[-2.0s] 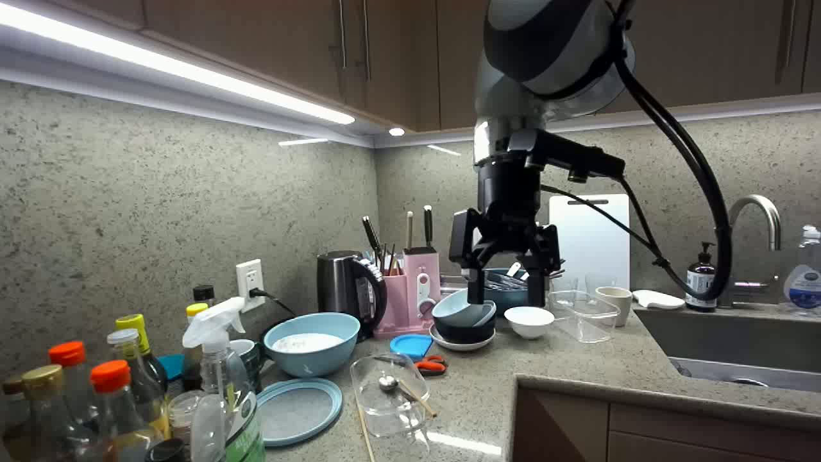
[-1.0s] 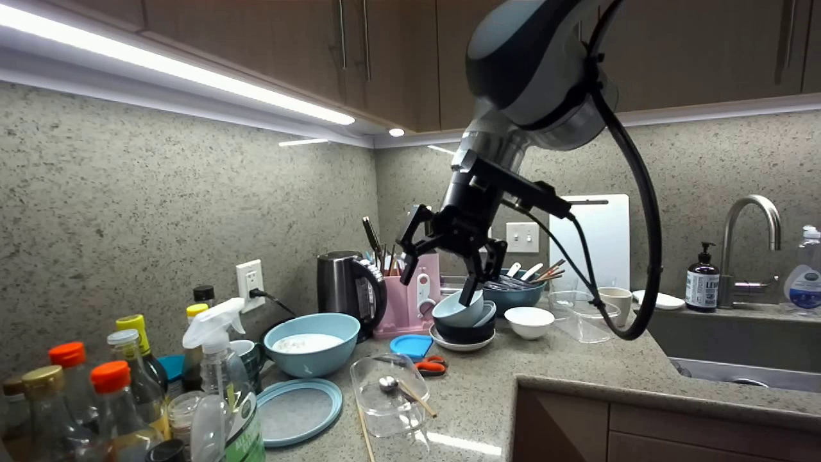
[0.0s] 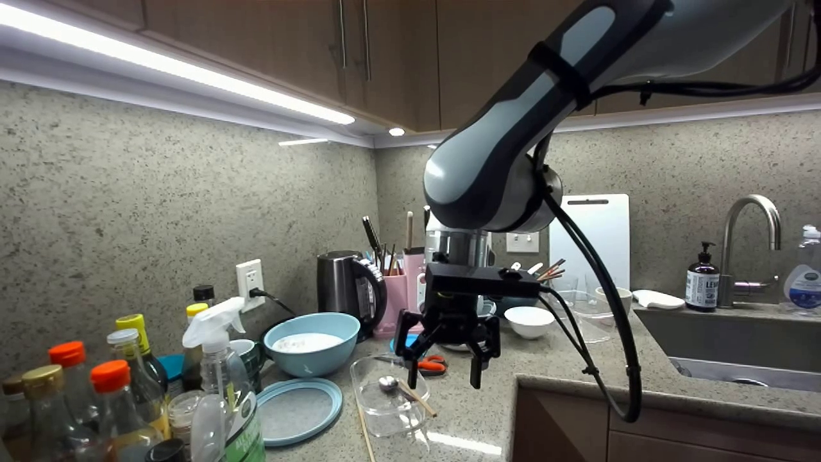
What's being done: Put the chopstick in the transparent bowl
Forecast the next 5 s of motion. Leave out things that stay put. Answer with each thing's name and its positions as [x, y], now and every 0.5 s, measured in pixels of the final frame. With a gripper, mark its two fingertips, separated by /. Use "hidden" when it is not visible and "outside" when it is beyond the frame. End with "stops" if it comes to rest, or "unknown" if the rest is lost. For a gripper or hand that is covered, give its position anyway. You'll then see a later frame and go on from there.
gripper: [473, 387]/[415, 388] [453, 454]/[386, 451] outside outside [436, 457]/outside outside outside/[319, 454] outside/[339, 456] outside outside outside

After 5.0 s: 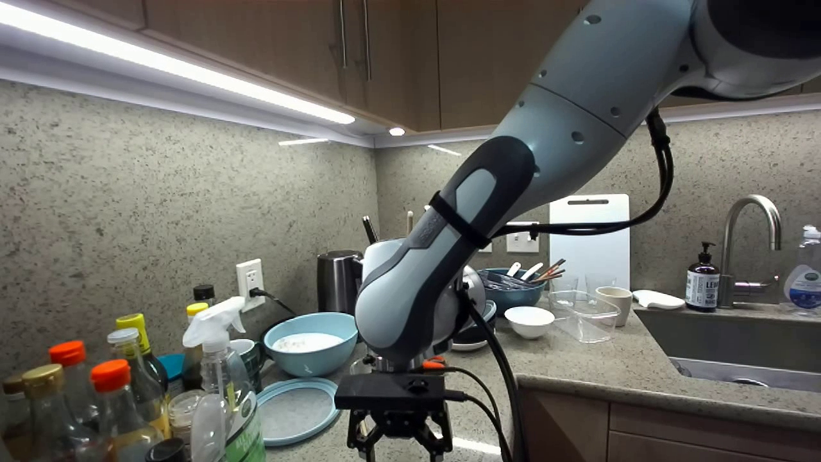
light wooden chopstick: [366, 432] [367, 434] [368, 436] [374, 436] [379, 435] [391, 432] [404, 428] [417, 424] [426, 401] [431, 382] [432, 371]
transparent plastic bowl: [390, 394] [390, 394] [396, 391] [408, 391] [419, 391] stops
gripper: outside outside outside outside outside outside outside [430, 459]/[421, 460] [448, 453]/[438, 454] [446, 404]/[438, 406] [436, 402]/[427, 403]

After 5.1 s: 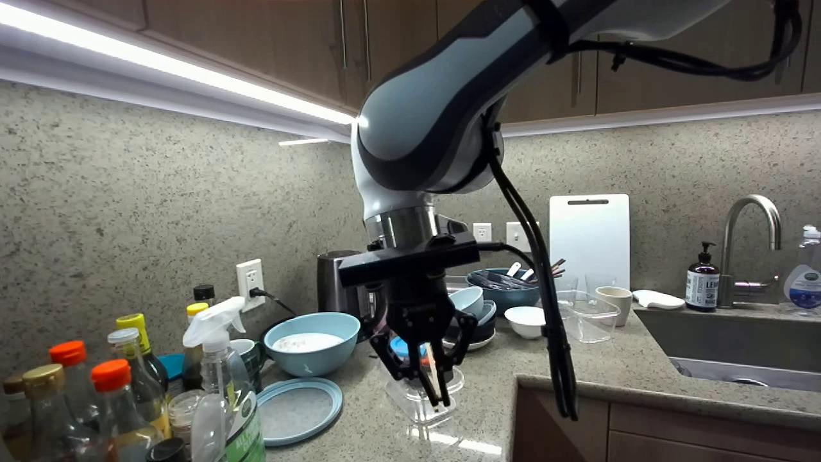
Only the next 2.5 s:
gripper: [445, 403]/[436, 405] [466, 384]/[458, 387] [486, 385]/[479, 389] [468, 381]/[461, 384] [465, 373]/[442, 383] [453, 361]/[407, 379]

